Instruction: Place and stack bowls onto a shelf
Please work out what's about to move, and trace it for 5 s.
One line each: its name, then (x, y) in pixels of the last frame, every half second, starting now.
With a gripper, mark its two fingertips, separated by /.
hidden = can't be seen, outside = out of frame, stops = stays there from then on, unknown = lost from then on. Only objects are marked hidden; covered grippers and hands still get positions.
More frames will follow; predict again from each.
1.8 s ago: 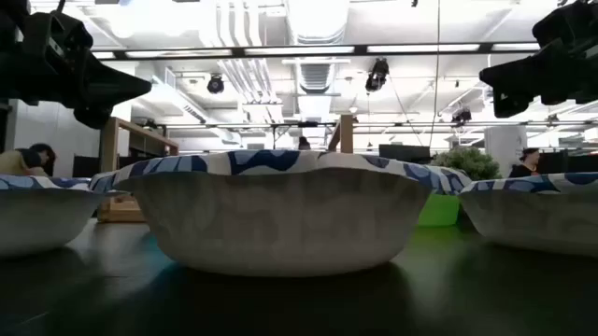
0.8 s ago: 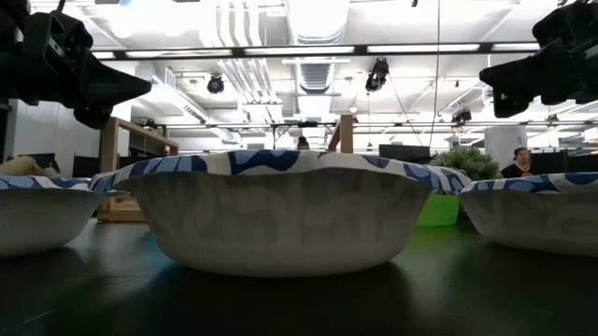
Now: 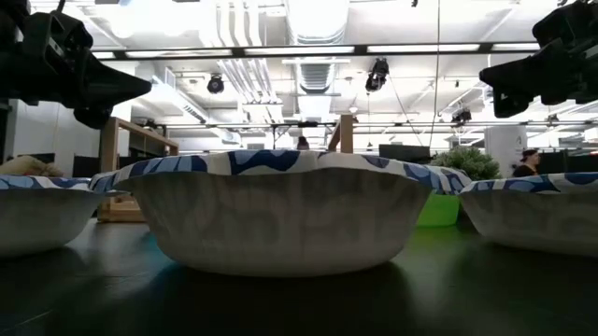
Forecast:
left gripper: (150, 88)/(150, 84) (150, 88)/(150, 84) (150, 88)/(150, 84) (150, 88)/(150, 84) (150, 85)/(150, 81) (150, 82)/(150, 78) (150, 78)/(150, 75) outside outside (64, 111)/(75, 105) (45, 156)/(64, 155)
right gripper: (480, 77)/(480, 73) (480, 77)/(480, 73) (480, 77)/(480, 73) (480, 77)/(480, 73) (478, 63)/(479, 58) (477, 49)/(478, 44) (475, 35)/(477, 30) (475, 19)/(477, 16) (476, 3)/(477, 3) (471, 0)/(472, 0) (468, 0)/(468, 0)

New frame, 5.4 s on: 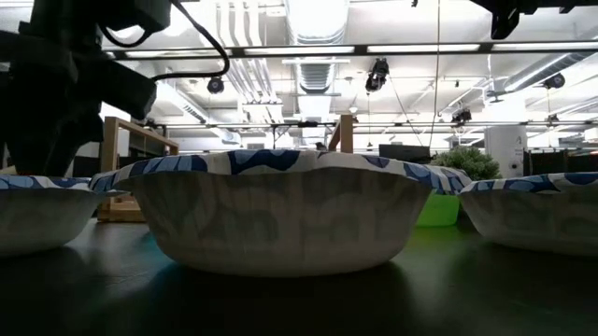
blue-patterned paper bowl: (28, 217) (35, 216) (90, 144) (148, 85) (205, 133) (206, 167) hidden hidden hidden hidden hidden
blue-patterned paper bowl: (279, 212) (279, 212) (300, 212) (320, 212) stops
left gripper: (28, 197)/(54, 201) (48, 201)/(55, 202) (109, 128)/(114, 130) (168, 67)/(173, 69) (195, 114)/(199, 113) (195, 152)/(200, 151) (195, 160)/(201, 159) (195, 163)/(202, 162) (209, 136)/(214, 134) (201, 107)/(206, 104) (174, 146)/(192, 149)
right gripper: (465, 0)/(466, 0) (464, 0)/(465, 0) (462, 0)/(463, 0) (459, 0)/(460, 0) (457, 0)/(458, 0) (455, 5)/(456, 1) (455, 6)/(456, 2) (455, 6)/(456, 2) (455, 6)/(456, 3) (449, 16)/(450, 12) (448, 17)/(449, 13)

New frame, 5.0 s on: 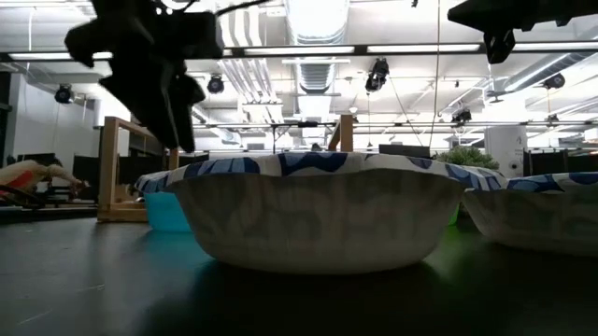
teal plastic bowl: (189, 209) (189, 209) (187, 209) (197, 175) (251, 142) hidden hidden hidden hidden hidden hidden
left gripper: (172, 149)/(191, 152) (165, 181)/(186, 181) (165, 211)/(179, 208) (181, 178)/(187, 175) (243, 145)/(247, 141) (269, 162)/(273, 158) (265, 189)/(270, 187) (263, 178)/(268, 175) (261, 138)/(264, 138) (251, 56)/(255, 69) (251, 35)/(255, 53)

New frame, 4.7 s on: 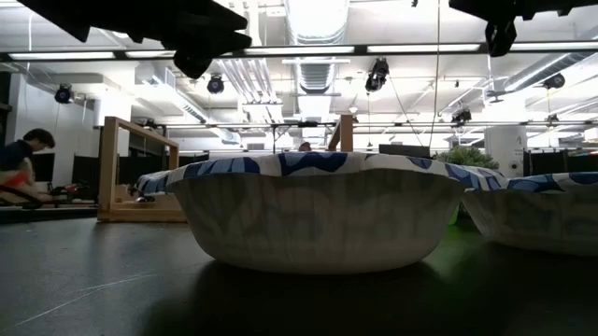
left gripper: (247, 22)/(251, 41) (254, 44)/(257, 62) (265, 88)/(269, 99) (298, 146)/(303, 140) (293, 170)/(301, 165) (289, 195)/(299, 190) (290, 206)/(296, 202) (278, 168)/(282, 164) (263, 119)/(266, 116) (267, 163)/(270, 160) (267, 182)/(272, 179)
right gripper: (449, 6)/(450, 1) (447, 11)/(448, 6) (446, 18)/(446, 13) (444, 23)/(444, 18) (438, 38)/(438, 33) (432, 53)/(432, 48) (431, 57)/(431, 53) stops

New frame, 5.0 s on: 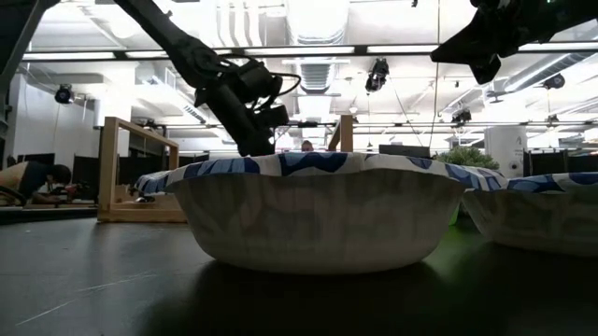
left gripper: (267, 182)/(272, 179) (257, 183)/(268, 179) (269, 157)/(276, 153) (279, 154)/(284, 150) (276, 171)/(281, 168) (284, 169)/(288, 167) (290, 163)/(294, 160) (284, 151)/(289, 147) (277, 138)/(282, 133) (266, 151)/(278, 138) (255, 182)/(265, 171)
right gripper: (431, 59)/(431, 54) (431, 59)/(431, 54) (431, 59)/(431, 54) (431, 59)/(431, 54) (431, 59)/(431, 54) (431, 59)/(431, 54) (432, 60)/(432, 56) (430, 51)/(430, 46) (429, 40)/(429, 34) (430, 18)/(430, 12) (430, 4)/(430, 2)

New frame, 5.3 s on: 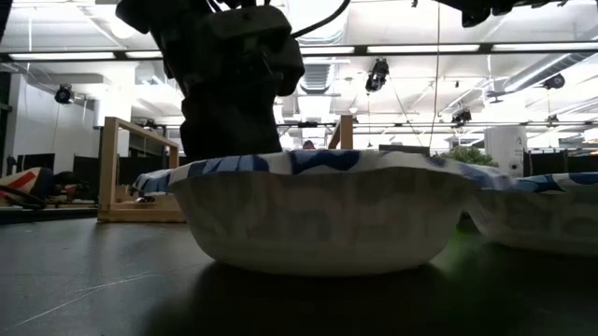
blue-patterned paper bowl: (325, 212) (281, 213) (234, 119) (214, 103) (204, 138) (197, 162) (196, 173) (196, 183) stops
left gripper: (249, 197)/(255, 190) (228, 191)/(233, 186) (228, 78)/(234, 75) (202, 75)/(206, 73) (195, 111)/(199, 109) (197, 132)/(200, 130) (199, 128)/(203, 126) (202, 129)/(206, 127) (197, 169)/(202, 167) (198, 184)/(203, 183) (200, 190)/(205, 189)

